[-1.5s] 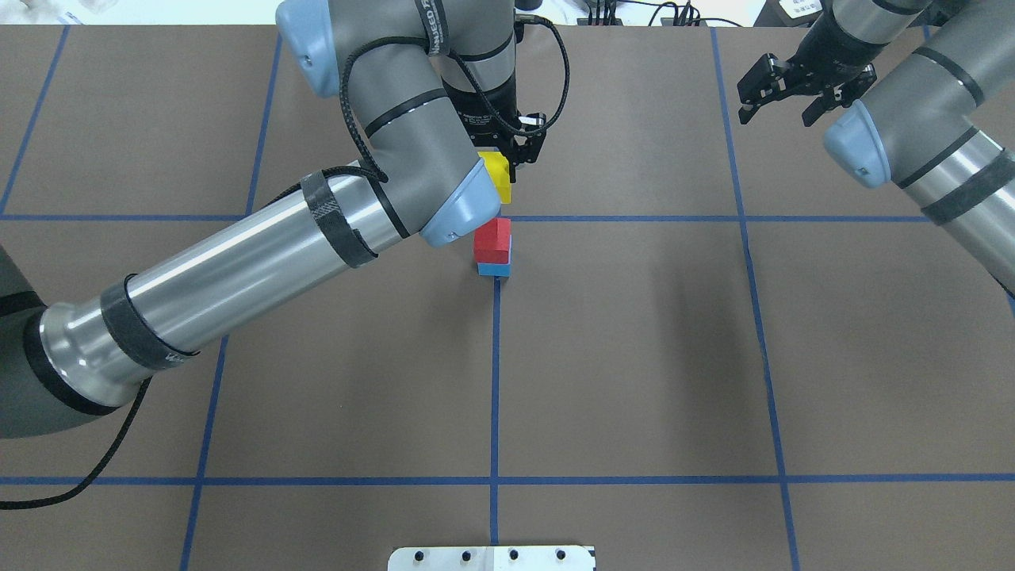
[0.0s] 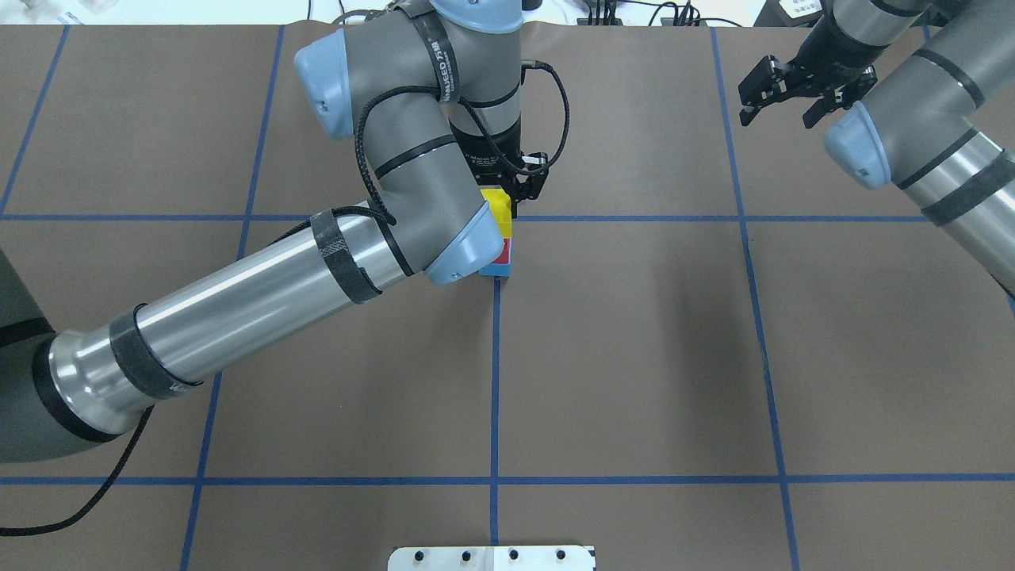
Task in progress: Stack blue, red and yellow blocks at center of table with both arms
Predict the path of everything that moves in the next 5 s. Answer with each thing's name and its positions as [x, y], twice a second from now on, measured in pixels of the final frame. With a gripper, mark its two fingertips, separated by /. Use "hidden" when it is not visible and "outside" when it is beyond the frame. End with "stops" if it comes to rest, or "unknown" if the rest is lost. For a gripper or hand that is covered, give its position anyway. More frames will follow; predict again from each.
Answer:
robot's left gripper: [473, 215]/[511, 214] [470, 217]/[508, 217] [470, 218]/[507, 218] [471, 217]/[509, 217] [470, 217]/[508, 218] [470, 216]/[508, 217] [471, 217]/[509, 218] [472, 220]/[510, 222] [472, 221]/[509, 222] [471, 228]/[514, 230] [471, 236]/[525, 239]

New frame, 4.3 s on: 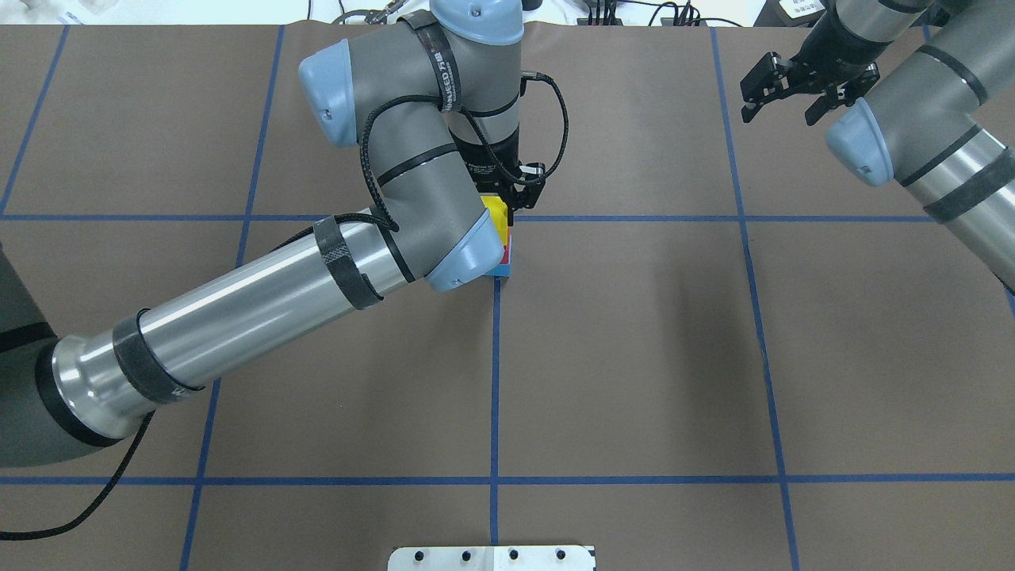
robot's left gripper: [471, 222]/[508, 223] [472, 236]/[523, 239] [466, 235]/[529, 238] [453, 202]/[520, 203] [299, 169]/[369, 173] [38, 146]/[110, 161] outside outside outside outside outside
robot's right gripper: [745, 119]/[803, 122] [750, 115]/[808, 117] [751, 112]/[810, 115] [754, 108]/[812, 112] [776, 106]/[834, 110] [862, 125]/[918, 124] [981, 160]/outside outside outside outside outside

